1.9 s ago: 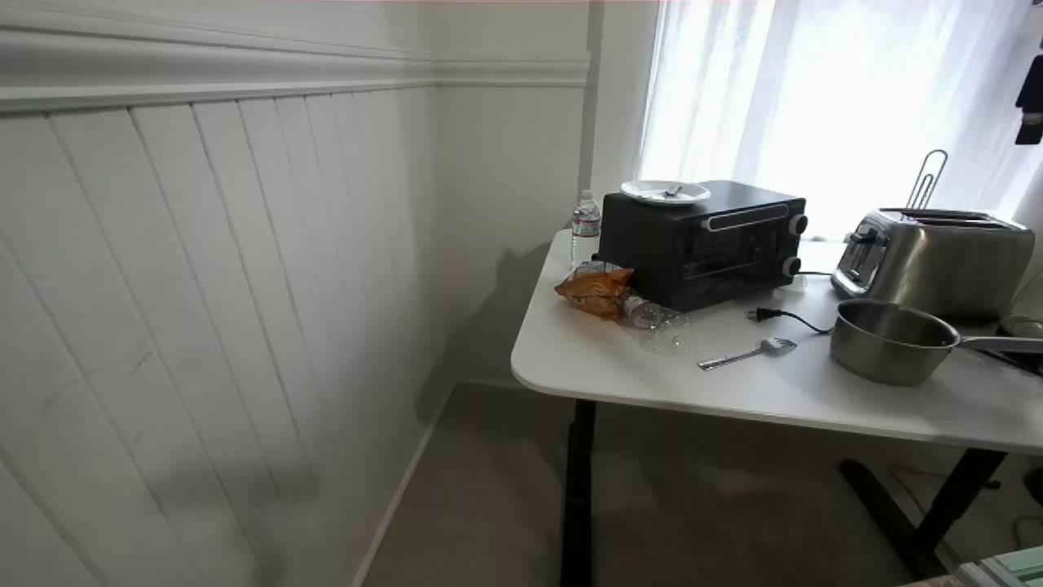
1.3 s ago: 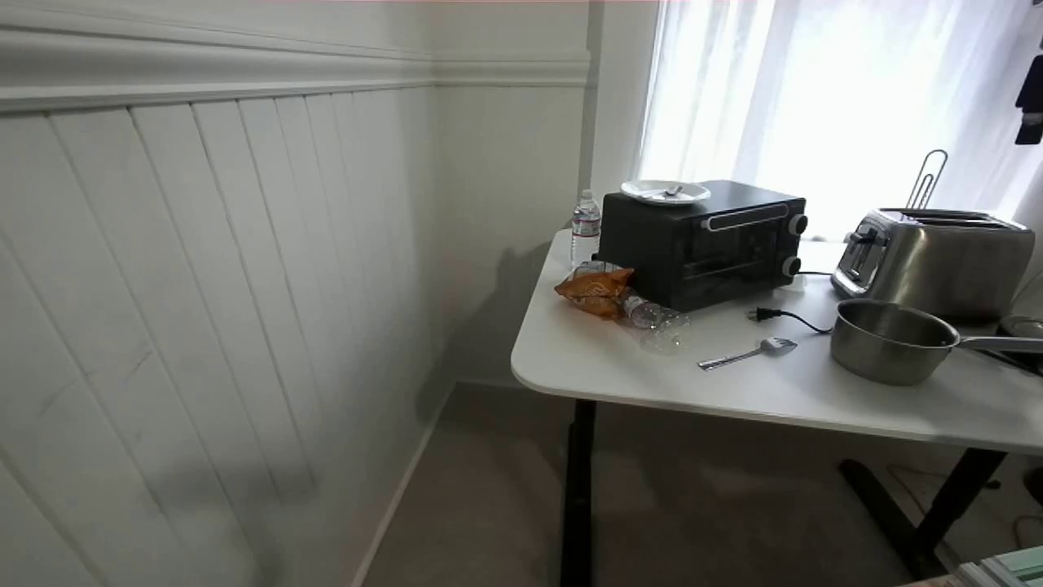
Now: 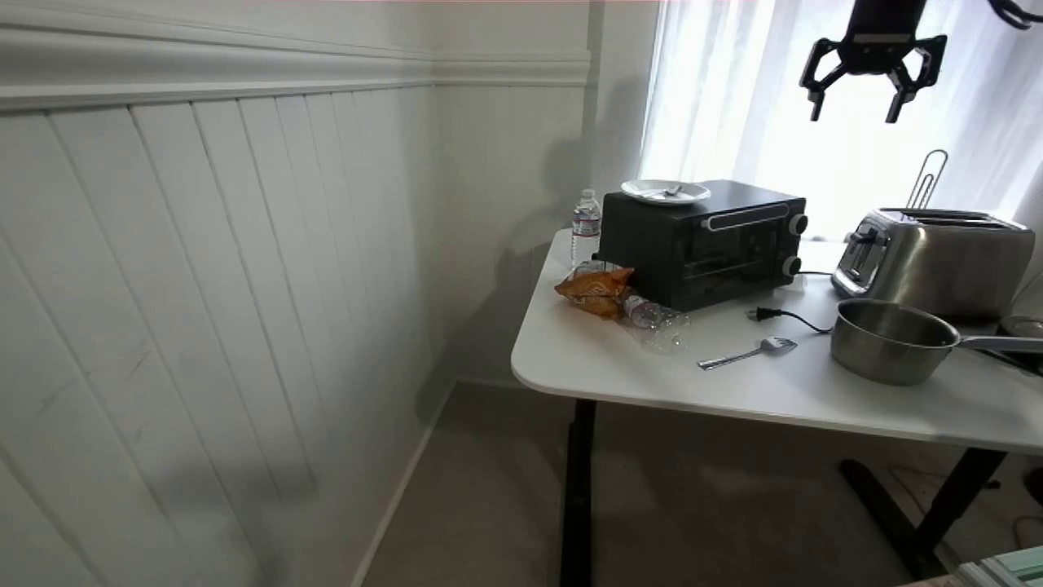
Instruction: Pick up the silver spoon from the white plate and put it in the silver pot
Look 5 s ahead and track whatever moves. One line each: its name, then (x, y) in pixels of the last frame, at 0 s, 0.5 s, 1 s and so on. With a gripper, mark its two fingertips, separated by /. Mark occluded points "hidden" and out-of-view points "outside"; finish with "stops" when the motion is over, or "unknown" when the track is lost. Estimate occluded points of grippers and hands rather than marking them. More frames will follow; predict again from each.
silver spoon: (665, 192) (665, 192) (665, 192) (665, 192) (665, 192) (665, 192) (665, 192) (665, 192) (664, 189) (662, 184) (675, 163)
gripper: (889, 123)/(818, 122) (781, 137)/(723, 128) (773, 141)/(715, 132) (773, 144)/(715, 136) (728, 163)/(676, 156) (704, 173)/(658, 168) (683, 183)/(644, 178) (675, 188)/(652, 184) (674, 191)/(656, 188) (666, 189)/(663, 188) (681, 163)/(678, 163)

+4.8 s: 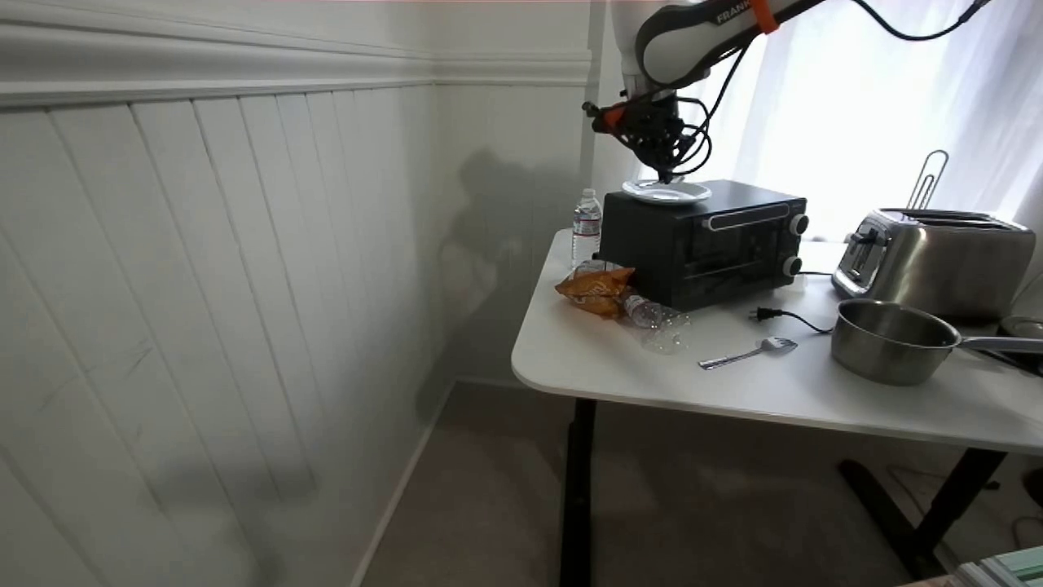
silver spoon: (662, 181) (694, 136) (731, 99) (803, 129) (891, 212) (959, 294) (966, 315) (932, 323) (899, 332) (891, 336) hidden
gripper: (668, 179)/(665, 179) (705, 132)/(702, 132) (734, 91)/(730, 91) (809, 124)/(804, 124) (892, 207)/(886, 207) (977, 313)/(970, 312) (976, 311)/(969, 310) (931, 318)/(925, 318) (897, 334)/(892, 333) (893, 336)/(888, 336) (888, 344)/(883, 343)

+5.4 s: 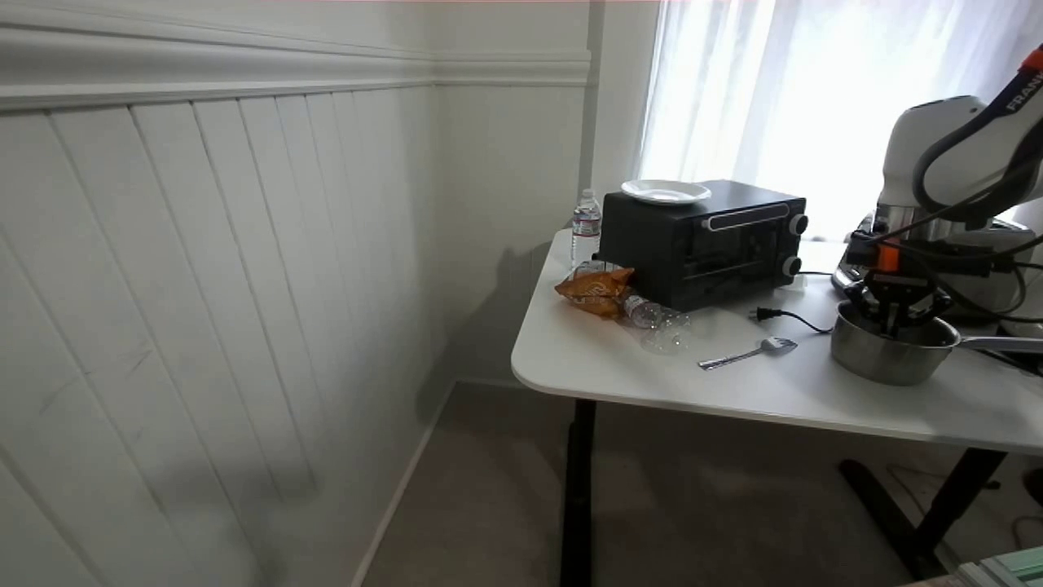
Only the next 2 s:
gripper: (888, 346)/(883, 345) (902, 348)/(869, 341) (914, 337)/(847, 325) (923, 296)/(851, 288) (953, 259)/(872, 259)

